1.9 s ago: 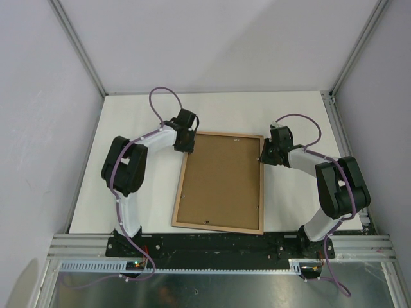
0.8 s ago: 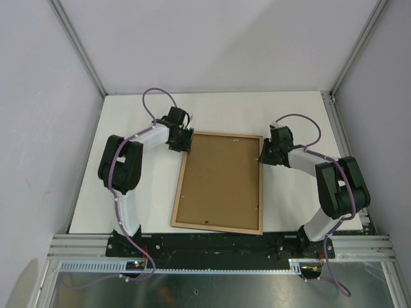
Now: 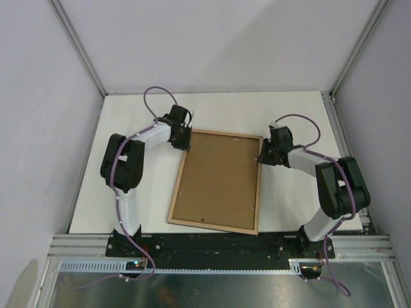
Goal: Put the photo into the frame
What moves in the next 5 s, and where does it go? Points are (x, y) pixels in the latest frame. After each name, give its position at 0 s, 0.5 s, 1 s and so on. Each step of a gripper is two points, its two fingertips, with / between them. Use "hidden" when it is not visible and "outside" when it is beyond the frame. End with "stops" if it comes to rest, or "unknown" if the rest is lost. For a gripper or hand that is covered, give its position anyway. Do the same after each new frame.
robot's left gripper: (185, 150)/(188, 150) (188, 144)/(191, 145) (185, 134)/(195, 135) (160, 151)/(173, 142) (152, 200)/(161, 188) (160, 211)/(168, 201) (166, 207)/(168, 204) (164, 169)/(164, 169) (173, 147)/(173, 147) stops
robot's right gripper: (259, 161)/(262, 161) (259, 162)/(262, 163) (258, 163)/(266, 165) (260, 157)/(270, 160) (259, 157)/(269, 160) (258, 157)/(268, 160) (260, 156)/(269, 160) (264, 155)/(274, 159) (266, 158)/(278, 161) (257, 186)/(271, 188) (261, 189)/(272, 191)

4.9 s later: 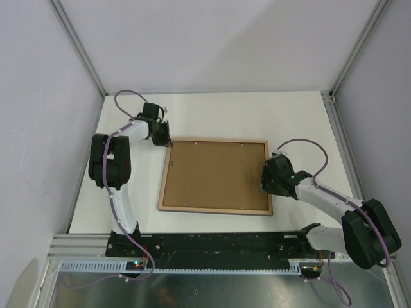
robot's left gripper: (171, 145)/(171, 145) (171, 145)/(171, 145) (170, 145)/(170, 145) (164, 144)/(175, 141) (162, 161)/(175, 159) (164, 163)/(175, 162) (165, 165)/(174, 164) (166, 163)/(168, 163) (167, 164)/(169, 163) (166, 163)/(172, 162) (168, 160)/(170, 160)

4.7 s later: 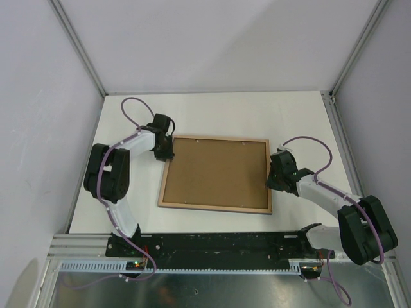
picture frame with photo: (218, 171) (218, 171) (218, 171) (218, 171) (218, 171) (218, 171) (219, 169) (222, 167) (224, 167) stops
robot's left gripper: (167, 161)/(171, 161) (168, 160)/(170, 160) (161, 158)/(175, 156) (171, 147)/(189, 147) (198, 171)/(215, 179) (219, 193)/(232, 209) (230, 204)/(240, 223) (234, 202)/(239, 220) (229, 196)/(233, 210) (229, 190)/(232, 199) (231, 190)/(231, 192)
robot's right gripper: (267, 184)/(270, 185) (268, 184)/(270, 185) (268, 184)/(270, 185) (265, 181)/(272, 183) (268, 172)/(274, 173) (268, 173)/(273, 174) (270, 175)/(270, 175) (274, 170)/(275, 170) (276, 171)/(277, 171) stops

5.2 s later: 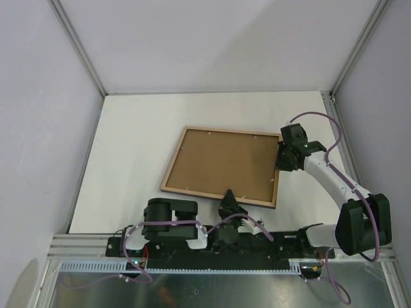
picture frame with photo: (227, 164) (227, 149) (227, 134) (228, 116) (229, 102) (217, 122) (209, 122) (207, 136) (212, 149) (216, 159) (216, 161)
robot's left gripper: (231, 190)/(231, 192) (231, 175)/(232, 178) (236, 143)/(238, 146) (236, 120)/(239, 123) (238, 94)/(241, 97) (230, 91)/(234, 94) (206, 82)/(210, 82) (185, 104)/(188, 102) (190, 126)/(192, 123) (188, 145)/(195, 136) (172, 147)/(185, 138)
robot's right gripper: (277, 168)/(279, 168) (284, 142)/(297, 146) (295, 135)/(309, 141) (310, 129)/(325, 137) (307, 128)/(321, 136) (299, 133)/(313, 140) (291, 140)/(304, 147) (283, 147)/(295, 153) (269, 156)/(281, 161) (265, 158)/(277, 164) (262, 160)/(275, 166)

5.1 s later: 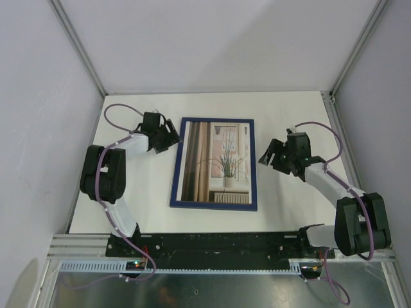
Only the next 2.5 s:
robot's left gripper: (169, 148)/(181, 141) (162, 162)/(164, 161) (173, 168)/(174, 168) (174, 169)/(176, 168) (168, 158)/(180, 154) (161, 139)/(182, 135)
robot's right gripper: (260, 161)/(273, 166) (260, 166)/(269, 169) (261, 170)/(269, 173) (260, 170)/(269, 173) (259, 164)/(271, 168) (259, 144)/(274, 150)

